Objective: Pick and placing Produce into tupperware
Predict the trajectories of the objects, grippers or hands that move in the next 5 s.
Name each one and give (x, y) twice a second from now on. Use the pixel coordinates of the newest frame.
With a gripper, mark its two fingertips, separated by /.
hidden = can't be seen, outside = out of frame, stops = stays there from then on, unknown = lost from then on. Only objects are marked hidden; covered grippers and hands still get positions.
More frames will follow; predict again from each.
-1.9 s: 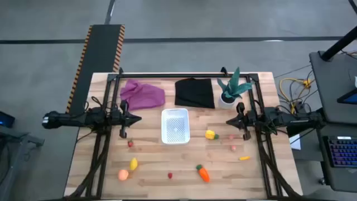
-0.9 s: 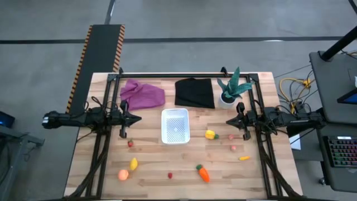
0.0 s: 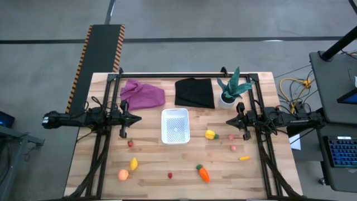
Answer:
robot's left gripper: (141, 118)/(141, 118) (141, 118)/(141, 118) (141, 118)/(141, 118) (141, 118)/(141, 118) (141, 118)/(141, 118) (140, 115)/(140, 115) (139, 106)/(140, 113) stops
robot's right gripper: (226, 122)/(226, 122) (226, 122)/(226, 122) (226, 122)/(226, 122) (226, 122)/(226, 122) (226, 122)/(226, 122) (229, 119)/(229, 118) (221, 127)/(221, 119) (213, 132)/(214, 124) (210, 136)/(211, 127) (210, 137)/(211, 129) (210, 138)/(212, 130)

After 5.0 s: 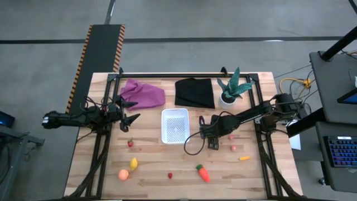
yellow toy pineapple: hidden hidden (193, 131) hidden hidden hidden (177, 119) stops
robot's right gripper: (210, 138)/(212, 130) (209, 137)/(210, 131) (190, 133)/(191, 127) (176, 123)/(177, 116) (177, 119)/(178, 112) (177, 119)/(178, 111) (180, 118)/(182, 108) (217, 130)/(218, 121) (230, 132)/(236, 127) (229, 137)/(235, 132) (229, 139)/(235, 134)

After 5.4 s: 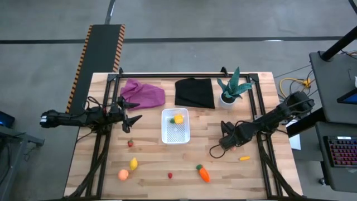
small pink toy fruit: hidden hidden (201, 130) (186, 121) hidden hidden hidden (184, 116) stops
robot's right gripper: (229, 139)/(234, 135) (226, 136)/(227, 135) (199, 131)/(199, 129) (184, 124)/(185, 122) (180, 116)/(181, 115) (182, 115)/(183, 113) (184, 117)/(185, 111) (210, 131)/(213, 122) (228, 143)/(237, 136) (228, 151)/(237, 144) (229, 151)/(237, 145)

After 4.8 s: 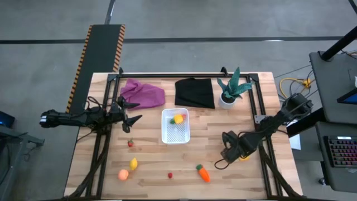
small pink toy peach: hidden hidden hidden hidden (196, 132) hidden hidden hidden (168, 118) stops
robot's right gripper: (229, 151)/(237, 145) (230, 150)/(236, 145) (231, 148)/(234, 146) (216, 143)/(217, 141) (190, 131)/(191, 128) (178, 122)/(179, 120) (171, 119)/(171, 117) (170, 118)/(171, 113) (180, 125)/(181, 115) (223, 147)/(223, 137) (243, 159)/(244, 150)

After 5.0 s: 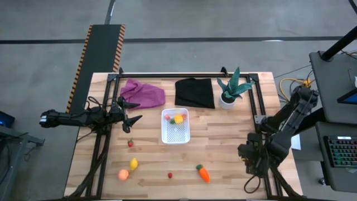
small yellow toy corn: hidden hidden (244, 158) hidden hidden hidden (218, 143) (199, 130) (186, 118) (176, 119) (170, 121)
robot's right gripper: (243, 159)/(244, 150) (243, 161)/(244, 152) (242, 162)/(244, 154) (242, 159)/(244, 154) (243, 157)/(244, 155) (237, 160)/(237, 160) (216, 143)/(216, 143) (197, 129)/(197, 129) (185, 119)/(185, 119) (174, 116)/(174, 116) (170, 117)/(170, 116)

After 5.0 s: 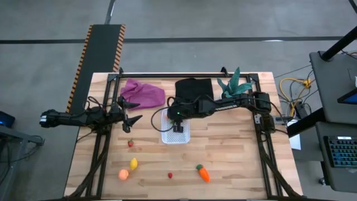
orange toy carrot: (203, 173) (203, 173) (203, 173) (203, 173) (203, 173) (203, 173) hidden hidden hidden hidden (180, 156)
robot's right gripper: (170, 117)/(170, 116) (171, 119)/(172, 111) (184, 136)/(184, 123) (205, 157)/(209, 147) (202, 169)/(209, 157) (199, 177)/(206, 166) (200, 177)/(207, 167) (202, 176)/(207, 168) (203, 175)/(206, 170) (195, 168)/(198, 162) (172, 145)/(175, 139)

